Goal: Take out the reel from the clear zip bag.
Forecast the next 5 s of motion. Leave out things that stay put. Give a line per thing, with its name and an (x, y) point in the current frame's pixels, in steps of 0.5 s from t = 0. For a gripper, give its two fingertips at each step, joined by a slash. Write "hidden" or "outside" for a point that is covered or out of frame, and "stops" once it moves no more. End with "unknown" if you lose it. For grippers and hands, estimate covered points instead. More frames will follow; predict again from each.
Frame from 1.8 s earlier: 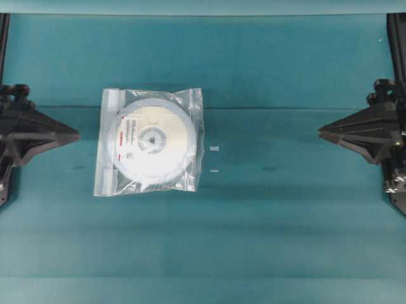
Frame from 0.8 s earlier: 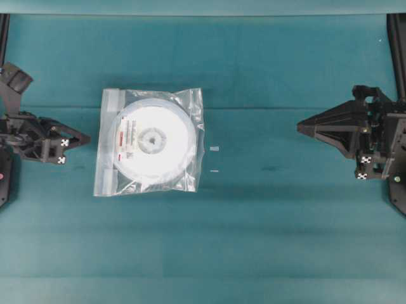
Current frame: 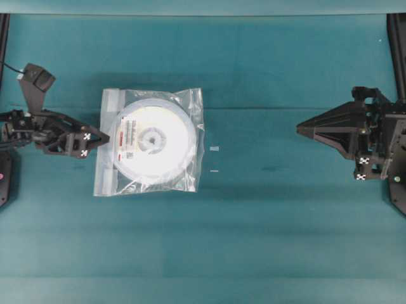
robot's left gripper: (97, 127)/(113, 139) (106, 127)/(121, 138) (112, 132)/(113, 133) stops
robot's right gripper: (304, 127)/(304, 125) (303, 127)/(303, 125) (301, 128)/(301, 126) (263, 140)/(268, 134) (218, 133)/(240, 122) (198, 135)/(222, 126) (184, 133)/(208, 125) (182, 137)/(206, 129) (177, 141)/(201, 134) (173, 141)/(197, 135) (193, 140)/(196, 140)

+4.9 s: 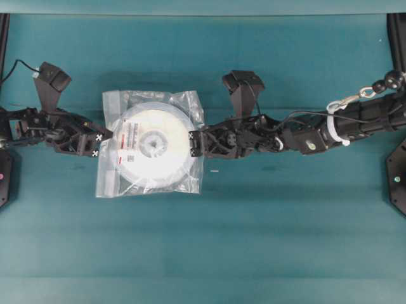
white component reel: (155, 144) (159, 144) (174, 144) (202, 142) (222, 142) (243, 141) (256, 141) stops
robot's left gripper: (113, 132)/(113, 132) (113, 132)/(113, 132) (113, 132)/(113, 132) (113, 132)/(114, 132) (113, 131)/(114, 132) (113, 132)/(114, 132) (113, 132)/(114, 132) (114, 131)/(115, 131) (114, 131)/(115, 131) (113, 129)/(117, 132) (103, 123)/(122, 139)
robot's right gripper: (191, 140)/(194, 140) (194, 140)/(197, 140) (213, 139)/(216, 139) (244, 141)/(247, 141) (263, 140)/(266, 140) (283, 140)/(285, 140) (298, 142)/(300, 142) (299, 143)/(302, 144) (287, 137)/(305, 139) (281, 134)/(305, 136) (281, 132)/(304, 135)

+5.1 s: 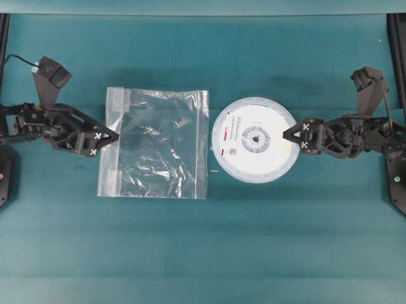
robot's left gripper: (103, 121)/(122, 137) (95, 107)/(111, 129) (87, 108)/(92, 146) (79, 115)/(79, 158) (74, 112)/(71, 159) (71, 109)/(69, 159) (71, 114)/(69, 160) stops
robot's right gripper: (281, 131)/(304, 134) (285, 131)/(303, 127) (294, 147)/(305, 124) (306, 158)/(310, 121) (322, 151)/(323, 107) (328, 148)/(328, 104) (328, 150)/(327, 105) (327, 150)/(327, 105) (327, 150)/(327, 105) (328, 159)/(326, 112) (330, 159)/(328, 112)

